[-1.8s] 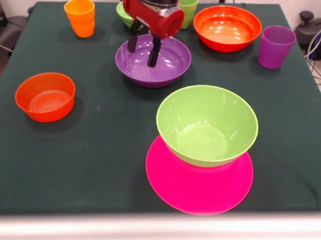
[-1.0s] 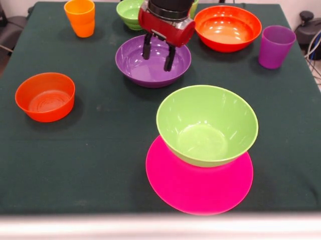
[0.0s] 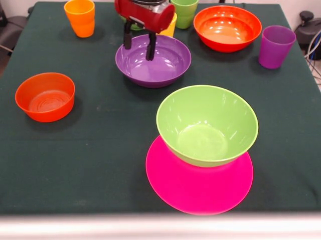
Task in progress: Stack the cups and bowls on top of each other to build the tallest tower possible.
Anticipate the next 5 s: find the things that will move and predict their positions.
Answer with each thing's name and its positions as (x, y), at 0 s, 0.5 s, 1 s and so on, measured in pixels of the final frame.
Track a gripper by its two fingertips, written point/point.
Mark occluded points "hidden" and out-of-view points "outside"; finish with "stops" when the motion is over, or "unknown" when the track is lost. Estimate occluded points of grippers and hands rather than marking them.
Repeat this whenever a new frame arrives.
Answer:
red robot gripper: (127, 49)/(149, 59) (117, 45)/(139, 56) (115, 43)/(136, 53) (119, 49)/(139, 57) (130, 55)/(135, 57) (132, 56)/(145, 60) (134, 57)/(152, 62) (133, 57)/(154, 63) (127, 54)/(150, 60) (118, 49)/(140, 56) (112, 49)/(133, 56)

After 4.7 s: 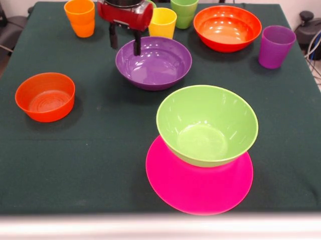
purple bowl: (153, 63) (153, 63) (155, 63) (159, 65) (161, 67) (166, 67) (179, 60) (190, 45) (199, 31) (213, 23) (245, 2)
red robot gripper: (114, 48)/(137, 55) (110, 50)/(131, 57) (121, 54)/(138, 60) (124, 58)/(135, 62) (125, 60)/(136, 64) (128, 60)/(138, 63) (139, 48)/(148, 50) (150, 30)/(159, 31) (159, 16)/(168, 16) (171, 6)/(180, 7) outside

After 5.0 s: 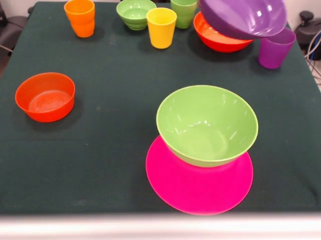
purple bowl: (242, 2) (275, 1) (301, 0) (307, 4) (304, 24) (290, 48) (276, 67) (270, 75) (263, 81) (257, 85) (244, 92)
red robot gripper: outside outside outside outside (235, 13)/(250, 10) (223, 29)/(239, 29) (211, 45)/(228, 49) (206, 52)/(222, 58) (197, 59)/(214, 65) (187, 64)/(205, 70) (172, 71)/(189, 77)

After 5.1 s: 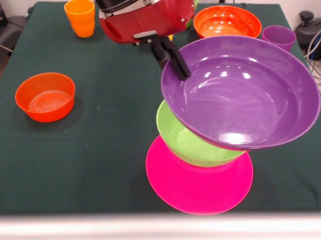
purple bowl: (241, 93) (220, 100) (199, 106) (183, 110) (186, 109) (198, 101) (199, 95) (200, 95) (210, 101) (219, 100) (226, 100)
red robot gripper: (169, 73)/(186, 78) (150, 80)/(167, 86) (133, 86)/(150, 92) (122, 89)/(138, 96) (127, 89)/(143, 96) (138, 83)/(153, 89) (136, 77)/(152, 83) (136, 77)/(152, 83) (145, 83)/(162, 88) (153, 83)/(169, 89) (160, 84)/(176, 89)

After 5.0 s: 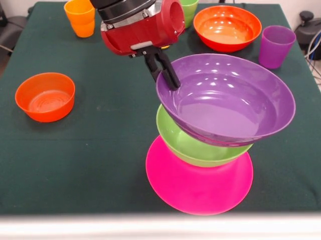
purple bowl: (226, 100) (228, 103) (225, 104) (221, 109) (221, 114) (220, 116) (219, 117) (216, 117) (208, 116) stops
red robot gripper: (160, 84)/(176, 89) (162, 87)/(179, 92) (160, 89)/(176, 93) (157, 93)/(172, 97) (160, 99)/(175, 103) (160, 103)/(174, 107) (160, 104)/(174, 108) (157, 105)/(175, 108) (147, 108)/(179, 107) (143, 104)/(177, 104) (136, 103)/(170, 104)

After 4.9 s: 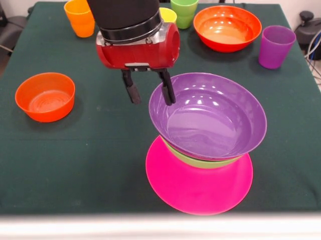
red robot gripper: (136, 103)/(171, 104) (134, 101)/(169, 102) (131, 96)/(167, 98) (138, 89)/(175, 91) (156, 88)/(194, 88) (164, 93)/(203, 92) (166, 98)/(205, 97) (171, 101)/(209, 101) (173, 103)/(210, 103) (175, 107)/(213, 107) (182, 107)/(218, 107)

